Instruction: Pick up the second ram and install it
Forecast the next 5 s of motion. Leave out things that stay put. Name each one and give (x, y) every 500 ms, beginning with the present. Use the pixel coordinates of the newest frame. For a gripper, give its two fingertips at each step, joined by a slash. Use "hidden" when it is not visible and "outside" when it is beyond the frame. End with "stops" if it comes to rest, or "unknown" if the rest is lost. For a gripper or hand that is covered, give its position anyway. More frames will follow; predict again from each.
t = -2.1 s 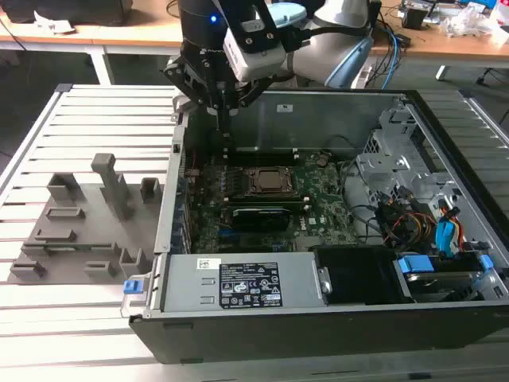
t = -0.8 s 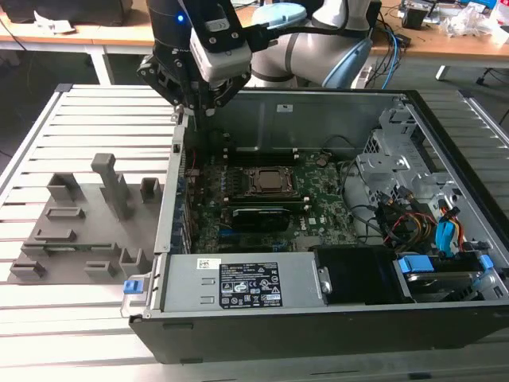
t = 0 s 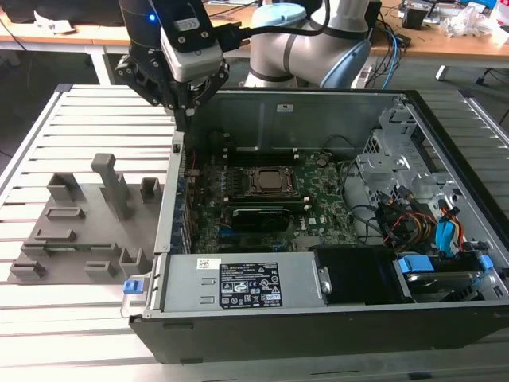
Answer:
black two-finger gripper: (180, 131)/(185, 131) (173, 131)/(178, 131) (164, 131)/(169, 131) (151, 131)/(156, 131) (139, 131)/(144, 131) (124, 131)/(130, 131) (110, 131)/(116, 131) (93, 131)/(99, 131) (76, 131)/(81, 131) (62, 131)/(67, 131) (49, 131)/(54, 131)

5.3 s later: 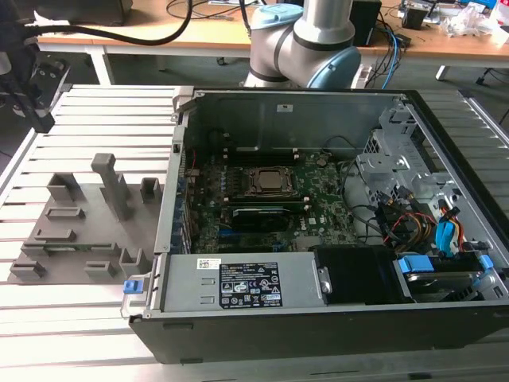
black two-finger gripper: (41, 131)/(46, 131) (39, 136)/(44, 136) (36, 142)/(41, 142) (33, 148)/(38, 148) (30, 152)/(36, 152) (28, 156)/(34, 156) (25, 163)/(30, 163) (23, 167)/(28, 167) stops

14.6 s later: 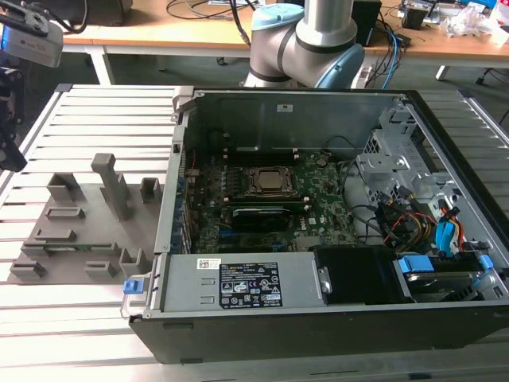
black two-finger gripper: (19, 169)/(23, 165) (18, 172)/(24, 163) (16, 174)/(25, 162) (14, 177)/(26, 160) (15, 180)/(27, 161) (18, 183)/(30, 164) (21, 187)/(32, 167) (24, 191)/(35, 172) (25, 193)/(37, 174) (27, 196)/(38, 177) (29, 198)/(40, 179)

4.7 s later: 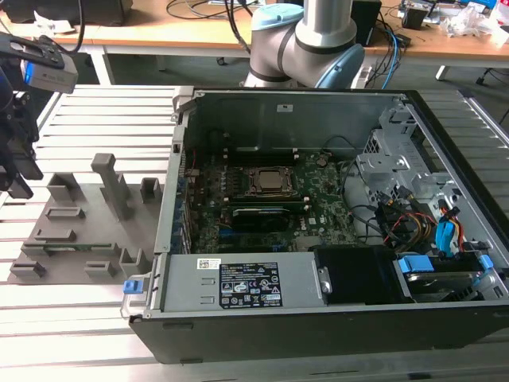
black two-finger gripper: (28, 197)/(39, 177) (29, 199)/(40, 180) (31, 201)/(42, 182) (32, 203)/(43, 184) (34, 205)/(44, 186) (35, 207)/(45, 187) (37, 208)/(47, 189) (38, 210)/(48, 191) (39, 212)/(49, 193) (40, 214)/(50, 195) (41, 216)/(52, 197)

